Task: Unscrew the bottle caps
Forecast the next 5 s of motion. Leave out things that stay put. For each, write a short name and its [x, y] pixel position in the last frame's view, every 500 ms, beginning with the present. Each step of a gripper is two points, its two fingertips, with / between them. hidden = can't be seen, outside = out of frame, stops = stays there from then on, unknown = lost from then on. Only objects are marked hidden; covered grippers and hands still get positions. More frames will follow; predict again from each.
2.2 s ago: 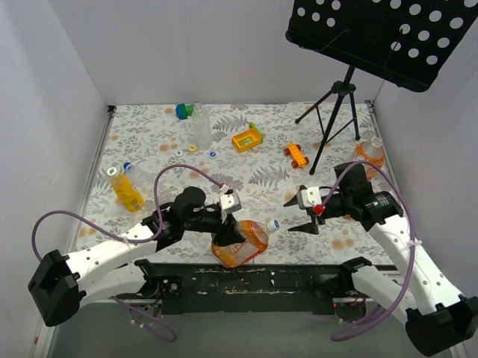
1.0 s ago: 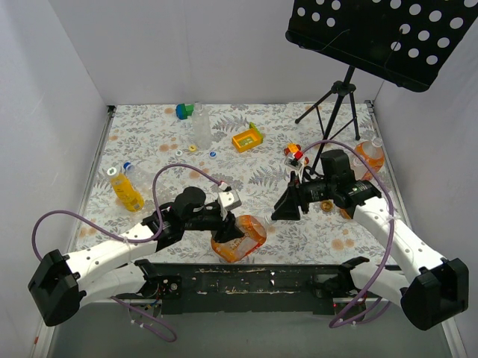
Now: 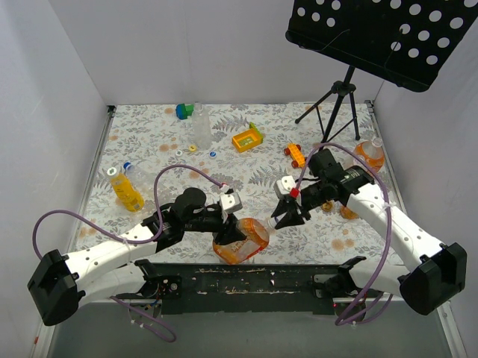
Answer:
large orange-labelled bottle: [242, 240] [242, 239] [242, 237] [242, 238] [241, 238] [241, 238] [243, 236] [244, 238] [244, 239] [250, 239] [259, 238]
white bottle cap: [273, 222] [273, 221] [273, 219] [274, 228] [275, 236] [275, 236] [275, 236] [275, 236] [275, 236] hidden hidden
robot's left gripper: [243, 228]/[246, 236] [243, 226]/[246, 233] [244, 226]/[246, 233] [243, 227]/[245, 234] [242, 227]/[245, 235] [241, 227]/[244, 234] [244, 224]/[247, 232] [245, 227]/[248, 234] [245, 227]/[248, 234] [243, 219]/[249, 232] [234, 205]/[248, 228]
robot's right gripper: [274, 226]/[271, 218] [275, 222]/[271, 214] [275, 222]/[271, 213] [279, 226]/[272, 202] [285, 228]/[280, 202] [283, 231]/[278, 206] [278, 234]/[270, 210] [271, 226]/[267, 215] [269, 224]/[267, 218] [271, 223]/[268, 216] [277, 226]/[275, 218]

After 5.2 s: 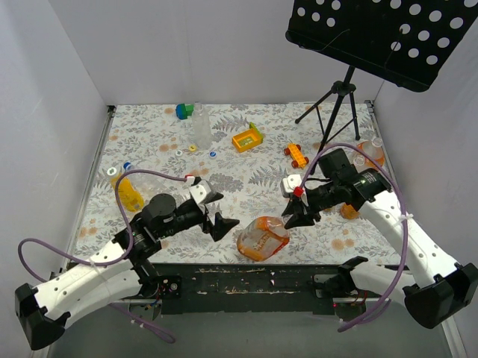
large orange-labelled bottle: [264, 238] [289, 209] [303, 190] [283, 170] [255, 153] [251, 146] stops
robot's left gripper: [223, 196]/[240, 220] [215, 197]/[233, 218] [213, 199]/[232, 220] [203, 194]/[226, 211] [188, 187]/[215, 200] [187, 186]/[214, 199] [187, 186]/[213, 199] [187, 186]/[214, 199] [188, 186]/[214, 199] [197, 190]/[222, 202] [219, 205]/[240, 213]
robot's right gripper: [284, 225]/[282, 217] [306, 205]/[306, 196] [312, 184]/[313, 176] [282, 162]/[282, 155] [255, 149]/[254, 141] [251, 148]/[248, 137] [250, 145]/[247, 130] [249, 142]/[247, 124] [249, 141]/[249, 122] [271, 165]/[271, 139] [296, 217]/[301, 190]

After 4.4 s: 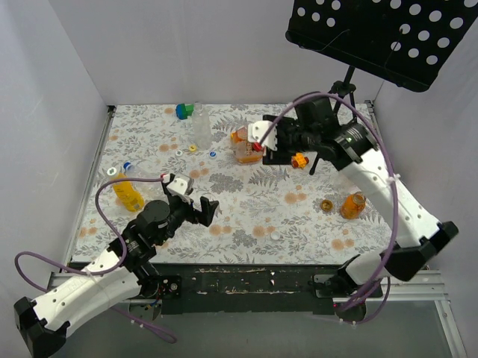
white bottle cap: [275, 236] [275, 236] [275, 236] [275, 236] [275, 236] [275, 236] [261, 232] [245, 210] [238, 194] [235, 174] [232, 170]
robot's left gripper: [193, 189]/[218, 201] [217, 202]/[239, 211] [232, 226]/[253, 233] [250, 227]/[268, 233] [266, 233]/[275, 237] [271, 233]/[273, 234] [259, 232]/[260, 232] [236, 203]/[237, 203] [234, 193]/[235, 193] [231, 173]/[232, 173] [225, 170]/[233, 169]
robot's right gripper: [265, 155]/[266, 130] [297, 211]/[301, 184] [297, 227]/[302, 203] [298, 225]/[304, 200] stops

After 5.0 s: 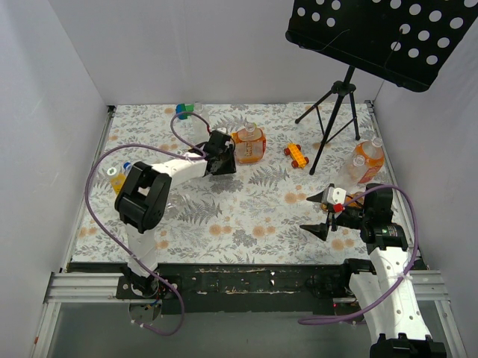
clear bottle with white cap: [163, 210] [163, 210] [163, 210] [163, 210] [163, 210] [163, 210] [163, 210] [173, 218] [209, 221] [216, 229] [215, 231]
robot's left gripper: [225, 170]/[233, 169] [214, 161]/[235, 160] [199, 161]/[224, 164] [177, 181]/[204, 191] [169, 194]/[192, 210] [169, 195]/[188, 210] [168, 198]/[184, 210] [189, 204]/[200, 214] [226, 204]/[237, 213] [218, 198]/[240, 212] [205, 217]/[230, 226]

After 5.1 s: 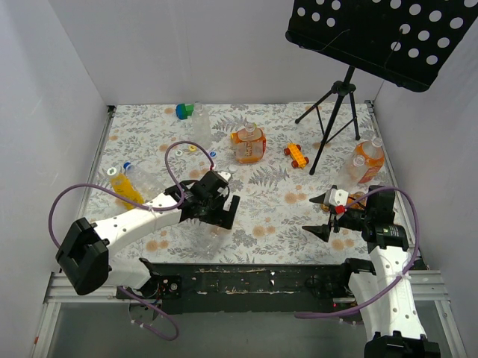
clear bottle with white cap: [215, 232] [214, 230] [214, 231] [217, 231] [230, 223] [234, 222] [234, 217] [233, 213] [232, 211] stops
robot's left gripper: [206, 217]/[231, 224] [206, 215]/[231, 220] [210, 222]/[229, 226] [215, 224]/[232, 227] [232, 212]/[245, 214] [235, 211]/[246, 214] [234, 208]/[243, 209] [232, 203]/[241, 204] [230, 199]/[239, 200] stops
robot's right gripper: [302, 225]/[309, 200] [302, 225]/[309, 200] [302, 225]/[309, 200] [302, 225]/[309, 200] [304, 222]/[309, 198] [291, 236]/[288, 211] [276, 240]/[270, 218] [263, 235]/[258, 215] [257, 230]/[254, 212] [255, 228]/[254, 211] [252, 225]/[254, 209]

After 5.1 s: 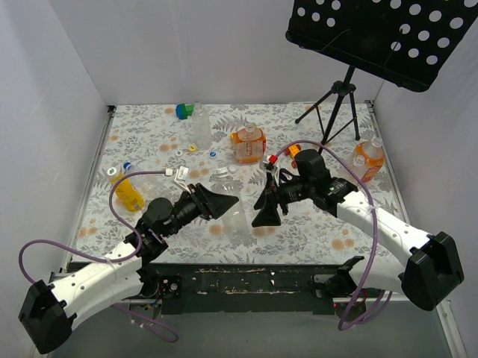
clear bottle with white cap: [232, 208] [236, 202] [242, 196] [248, 198] [261, 205] [276, 215] [283, 221] [285, 226] stops
robot's left gripper: [230, 196]/[237, 197] [232, 190]/[240, 189] [236, 186]/[243, 183] [234, 189]/[243, 186] [210, 192]/[225, 195] [217, 208]/[235, 222] [229, 212]/[241, 238] [241, 214]/[248, 242] [251, 211]/[256, 240] stops
robot's right gripper: [251, 223]/[253, 207] [237, 218]/[240, 207] [231, 210]/[234, 203] [235, 211]/[237, 206] [257, 219]/[258, 208] [279, 227]/[278, 213] [287, 233]/[285, 220] [287, 238]/[285, 224] stops

